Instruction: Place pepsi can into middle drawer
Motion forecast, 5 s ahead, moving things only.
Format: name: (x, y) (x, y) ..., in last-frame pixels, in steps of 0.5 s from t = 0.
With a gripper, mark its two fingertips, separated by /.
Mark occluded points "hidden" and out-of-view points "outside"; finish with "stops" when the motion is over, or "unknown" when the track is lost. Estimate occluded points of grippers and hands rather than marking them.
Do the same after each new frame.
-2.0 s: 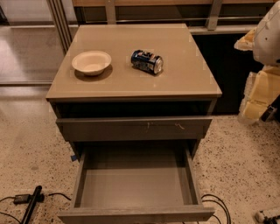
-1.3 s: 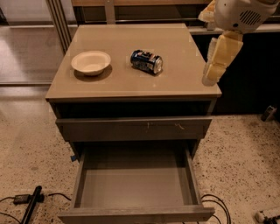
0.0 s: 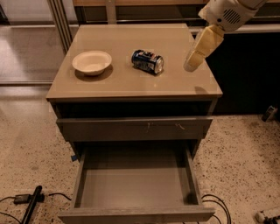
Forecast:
robot gripper with yellow fingers: (189, 69)/(189, 60) (177, 65)/(177, 57) (165, 61)/(166, 54) (155, 58)/(157, 51) (150, 57)/(153, 51) (146, 61)/(150, 52) (142, 63)/(147, 53) (139, 66)/(145, 54) (140, 69)/(147, 55) stops

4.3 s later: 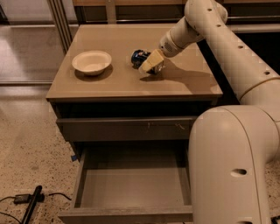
blue pepsi can: (147, 62) (147, 62) (147, 61) (147, 61) (147, 61) (147, 62) (151, 59) (158, 58) (166, 63) (170, 81) (167, 95)
robot gripper with yellow fingers: (141, 71)/(148, 56) (141, 71)/(148, 56) (143, 69)/(148, 56) (145, 67)/(149, 57) (145, 67)/(150, 57) (146, 68)/(150, 57) (149, 66)/(154, 55) (157, 65)/(162, 54) (165, 71)/(170, 59) (169, 91)/(173, 77) (166, 106)/(171, 91)

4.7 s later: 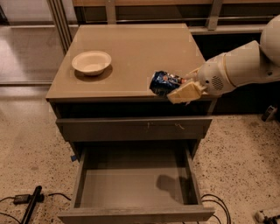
blue pepsi can: (171, 87) (165, 99) (159, 111) (154, 122) (150, 137) (149, 147) (149, 149) (147, 150) (144, 156) (143, 162) (141, 166)
robot gripper with yellow fingers: (170, 98)/(175, 83) (164, 109)/(169, 95) (158, 121)/(163, 106) (152, 132)/(158, 118) (149, 148)/(155, 133) (148, 156)/(154, 143) (149, 159)/(154, 145) (147, 159)/(152, 147) (144, 165)/(149, 153) (142, 171)/(147, 160) (140, 174)/(145, 163)

